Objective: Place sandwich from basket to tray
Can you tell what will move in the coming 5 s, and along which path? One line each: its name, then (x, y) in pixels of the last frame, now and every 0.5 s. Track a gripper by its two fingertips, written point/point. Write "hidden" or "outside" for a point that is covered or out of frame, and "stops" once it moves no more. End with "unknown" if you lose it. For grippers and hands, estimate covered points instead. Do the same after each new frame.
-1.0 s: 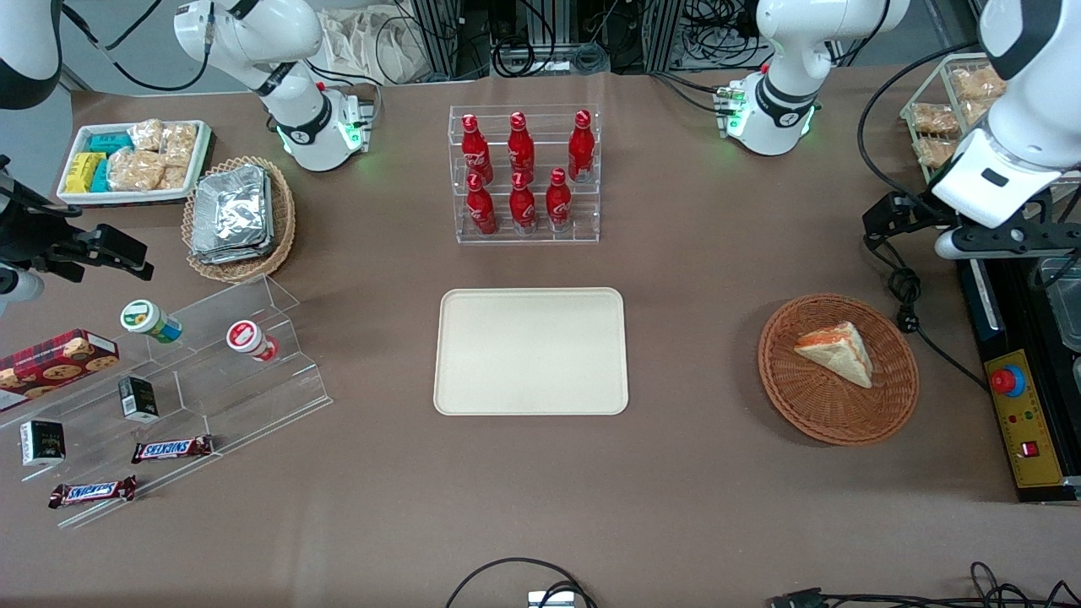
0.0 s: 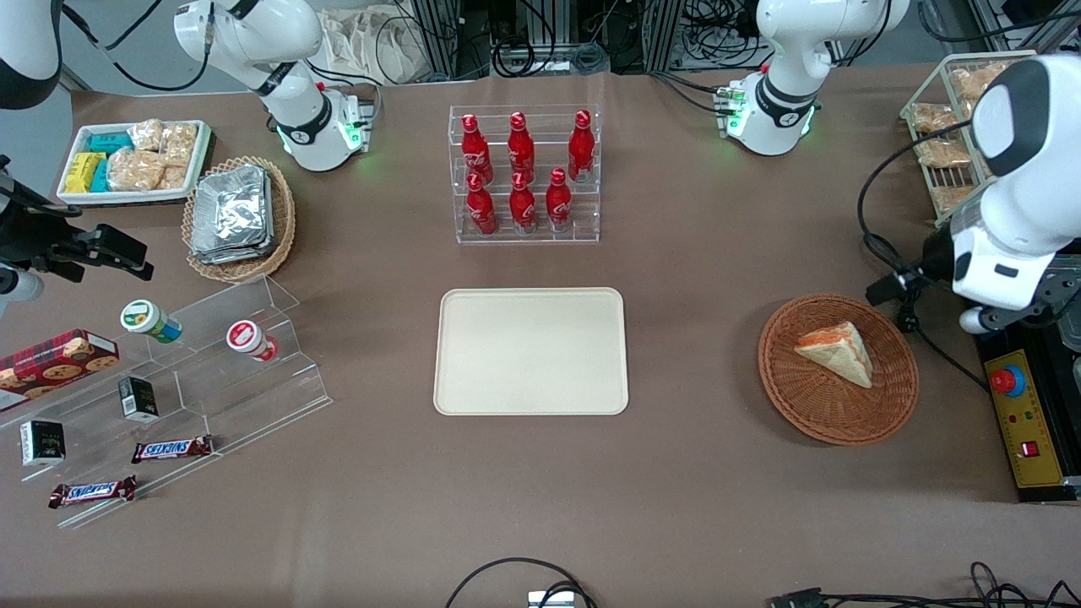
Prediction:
triangular sandwich: (838, 351) (838, 351) (838, 351) (838, 354) (836, 357) (780, 345) (705, 328) (638, 323) (594, 345) (594, 361) (591, 355)
gripper: (872, 300)/(922, 276) (853, 348)/(874, 305) (842, 365)/(855, 324) (832, 369)/(845, 330) (832, 360)/(837, 346) (817, 332)/(823, 323) (700, 282)/(709, 277) (621, 291)/(629, 290) (590, 313)/(598, 313) (589, 333)/(602, 333) (581, 338)/(625, 335)

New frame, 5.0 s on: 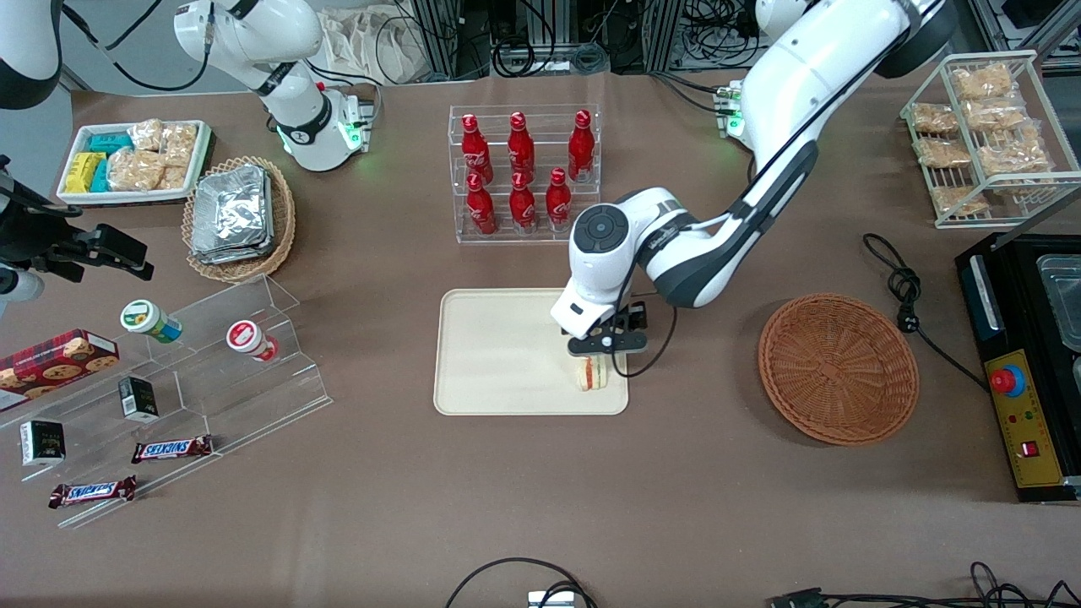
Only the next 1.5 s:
gripper: (583, 339)/(628, 334) (658, 347)/(711, 332) (770, 348)/(830, 342) (850, 311)/(913, 310)

